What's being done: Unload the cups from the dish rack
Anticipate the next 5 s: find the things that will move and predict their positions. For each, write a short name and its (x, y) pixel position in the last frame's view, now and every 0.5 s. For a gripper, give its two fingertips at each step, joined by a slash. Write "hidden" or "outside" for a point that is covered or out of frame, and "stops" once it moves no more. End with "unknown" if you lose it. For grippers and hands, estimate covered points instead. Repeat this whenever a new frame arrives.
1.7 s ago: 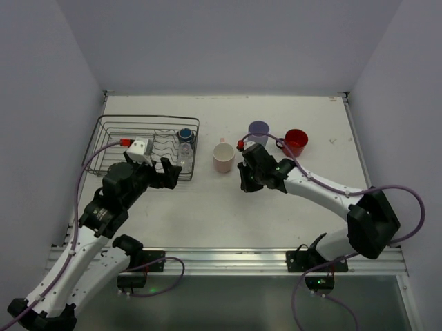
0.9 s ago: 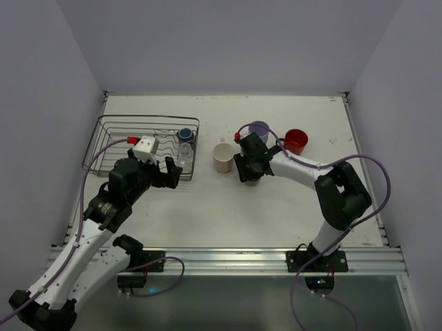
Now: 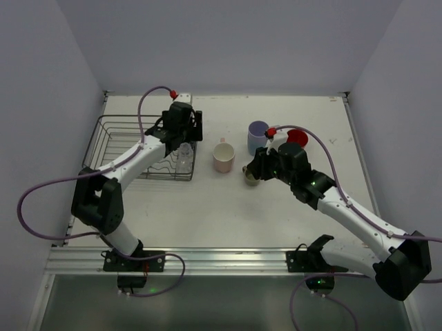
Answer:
dark blue mug: hidden hidden hidden hidden hidden (188, 133) (188, 130) (195, 134) (203, 140) (207, 146) (212, 155)
robot's left gripper: (177, 132)/(198, 132) (173, 130)/(193, 129) (175, 133)/(195, 133) (180, 131)/(196, 132) (182, 130)/(197, 130) (178, 124)/(194, 123) (178, 119)/(194, 118) (181, 127)/(196, 124) (191, 133)/(201, 131) (197, 143)/(203, 142) (194, 150)/(204, 154)
robot's right gripper: (248, 166)/(255, 164) (246, 165)/(253, 163) (245, 166)/(251, 164) (244, 166)/(251, 164) (244, 167)/(250, 165) (243, 165)/(250, 163) (230, 159)/(242, 155) (211, 153)/(220, 151) (209, 150)/(214, 147) (204, 155)/(205, 152) (211, 162)/(211, 161)

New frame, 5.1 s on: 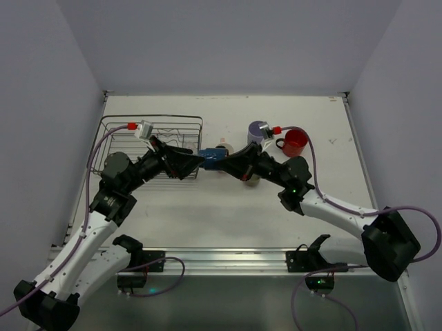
dark blue mug: (213, 158) (265, 160) (278, 164) (280, 168) (280, 168) hidden hidden hidden hidden hidden hidden
clear glass: hidden (189, 161) (189, 161) (189, 161) (189, 161) hidden hidden (186, 149) (192, 151) (205, 155) (217, 164)
robot's left gripper: (192, 151)/(204, 157) (170, 153)/(189, 161) (160, 165)/(182, 172) (160, 165)/(182, 172) (170, 161)/(186, 164) (176, 160)/(192, 161) (181, 160)/(194, 161) (180, 152)/(191, 153) (178, 141)/(189, 142) (199, 154)/(204, 156) (198, 155)/(208, 159)
robot's right gripper: (214, 163)/(214, 162) (260, 157)/(260, 157) (274, 163)/(275, 163) (270, 167)/(274, 167) (269, 155)/(281, 156) (267, 162)/(274, 161) (264, 163)/(271, 162) (261, 164)/(269, 163) (226, 173)/(234, 167) (214, 167)/(218, 162) (214, 165)/(214, 164)

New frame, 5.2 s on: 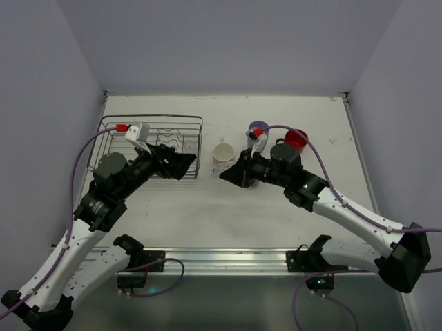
clear glass: (222, 170) hidden hidden (231, 199) (231, 199) (231, 199) (231, 199) hidden (231, 199) stops
clear glass: (190, 148) (190, 148) (190, 148) (190, 148) (190, 148) hidden hidden (192, 140) (206, 163) (211, 173) (214, 177)
robot's left gripper: (175, 149)/(195, 155) (149, 164)/(174, 167) (138, 164)/(164, 164) (151, 164)/(174, 165) (176, 152)/(195, 152) (180, 143)/(199, 142) (184, 143)/(194, 143) (180, 131)/(191, 130) (197, 158)/(203, 160) (202, 168)/(205, 170) (204, 171)/(206, 173)
robot's right gripper: (220, 175)/(221, 175) (221, 201)/(222, 200) (224, 205)/(227, 203) (220, 196)/(229, 190) (246, 193)/(246, 193) (251, 192)/(251, 192) (251, 192)/(251, 192) (223, 193)/(234, 186) (213, 181)/(225, 174) (216, 189)/(223, 184) (207, 185)/(208, 184)

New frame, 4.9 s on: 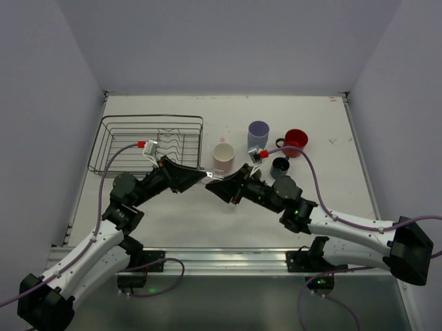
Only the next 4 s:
clear glass: (213, 177) (218, 177) hidden (231, 193) stops
robot's left gripper: (204, 171)/(206, 173) (178, 153)/(196, 161) (142, 164)/(167, 168) (138, 165)/(164, 168) (138, 165)/(163, 168) (138, 165)/(163, 168) (138, 165)/(163, 168) (140, 165)/(166, 169) (146, 165)/(170, 172)
robot's right gripper: (206, 185)/(208, 183) (217, 181)/(218, 180) (232, 195)/(233, 195) (225, 197)/(226, 196) (225, 198)/(226, 197) (224, 199)/(225, 198) (222, 198)/(228, 194) (221, 190)/(243, 177) (261, 187)/(280, 179)

